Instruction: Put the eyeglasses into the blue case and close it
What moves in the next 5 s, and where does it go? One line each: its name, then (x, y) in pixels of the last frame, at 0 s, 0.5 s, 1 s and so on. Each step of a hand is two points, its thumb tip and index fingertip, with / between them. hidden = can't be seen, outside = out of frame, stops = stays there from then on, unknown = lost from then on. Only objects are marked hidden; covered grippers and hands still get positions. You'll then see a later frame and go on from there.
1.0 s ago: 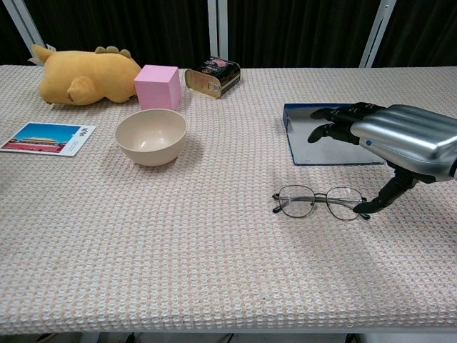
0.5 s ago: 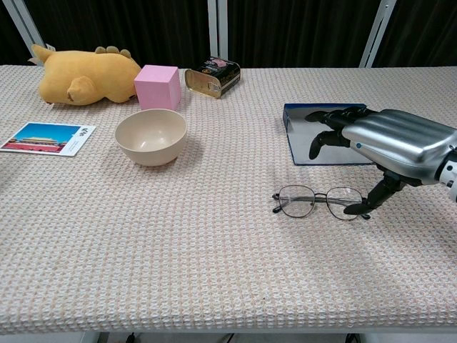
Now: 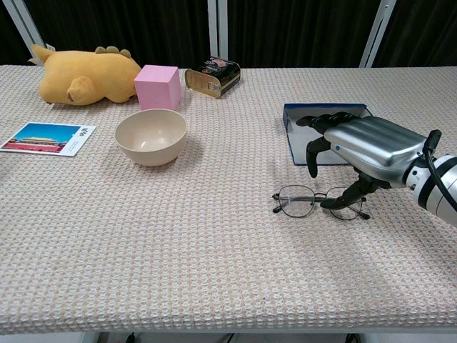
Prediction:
black wire-frame eyeglasses: (321, 203) (321, 203) (320, 200) (326, 179) (335, 138) (327, 120) (324, 124) stops
right five-fingered robot hand: (321, 204)/(313, 177) (316, 200)/(316, 184) (315, 197)/(319, 190) (322, 177)/(327, 171) (331, 136)/(337, 131) (324, 118)/(327, 112) (327, 120)/(319, 103) (338, 121)/(317, 67) (371, 164)/(341, 124) (366, 172)/(336, 139) (350, 163)/(335, 141)

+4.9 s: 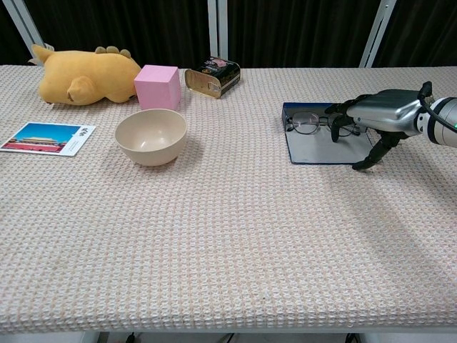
black wire-frame eyeglasses: (323, 124) (324, 119) (325, 115) (325, 112) (325, 112) (325, 111) hidden hidden hidden hidden hidden
blue glasses case: (330, 133) (326, 122) (328, 118) (328, 116) (328, 116) (329, 115) (330, 120) (352, 146) (345, 149) (336, 137) (335, 141)
right five-fingered robot hand: (353, 167)/(334, 141) (338, 149)/(336, 144) (348, 134)/(343, 124) (347, 129)/(341, 115) (335, 133)/(330, 119) (333, 130)/(330, 115) (336, 131)/(334, 117) (364, 151)/(362, 136) (356, 146)/(356, 135) (343, 135)/(340, 117) (371, 115)/(359, 35)

